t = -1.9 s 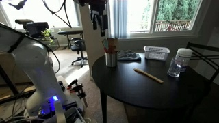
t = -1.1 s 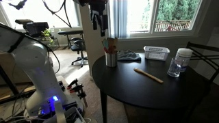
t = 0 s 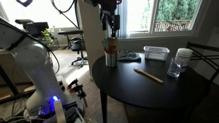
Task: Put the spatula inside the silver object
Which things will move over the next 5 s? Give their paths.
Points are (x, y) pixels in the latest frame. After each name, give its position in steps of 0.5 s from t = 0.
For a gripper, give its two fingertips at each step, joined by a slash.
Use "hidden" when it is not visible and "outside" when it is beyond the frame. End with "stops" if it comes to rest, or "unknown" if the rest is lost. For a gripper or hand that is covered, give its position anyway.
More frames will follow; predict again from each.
gripper: (113, 37)/(105, 31) (129, 41)/(119, 35) (139, 46)/(128, 39) (141, 47)/(130, 40) (147, 47)/(135, 41) (166, 53)/(150, 51) (169, 53)/(155, 53) (162, 52)/(151, 53) (162, 54)/(152, 56) (162, 54)/(152, 56) (155, 60)/(147, 61)

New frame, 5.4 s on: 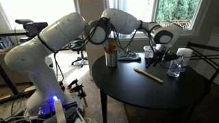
wooden spatula: (148, 75) (148, 75) (148, 75) (148, 75) (149, 75) (149, 74) (149, 74) (149, 75) (150, 71) (148, 62) (142, 54)
gripper: (154, 67)/(147, 68) (153, 73)/(147, 74) (153, 77)/(147, 79) (155, 78)/(150, 80) (157, 76)/(151, 79) (156, 74)/(151, 78) (154, 75)/(150, 78) (153, 76)/(151, 78) (155, 74)/(153, 75) (153, 63)/(152, 65) (147, 58)/(145, 59)

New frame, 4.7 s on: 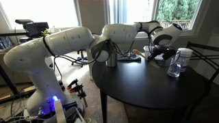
wooden spatula: (145, 58) (140, 51) (133, 44) (127, 40) (123, 40) (120, 39) (116, 38) (113, 39) (112, 42) (113, 44) (112, 44)
gripper: (150, 61)/(148, 62) (144, 54)/(143, 55) (135, 45)/(134, 46) (129, 43)/(127, 43) (123, 41)/(122, 42) (119, 39)/(118, 40) (115, 40)/(115, 41) (111, 40)/(111, 40) (111, 42)/(110, 42) (115, 44)/(114, 44) (115, 42)/(114, 42)

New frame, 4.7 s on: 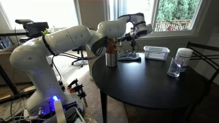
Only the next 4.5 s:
silver utensil holder: (111, 59) (114, 59) (116, 58) stops
gripper: (116, 43)/(115, 43) (114, 42)/(113, 42) (114, 42)/(113, 42) (118, 42)/(117, 42) (118, 40)/(117, 40) (117, 39)/(115, 39) (118, 39)/(115, 39) (122, 42)/(118, 42) (126, 42)/(122, 42) (128, 43)/(124, 43)

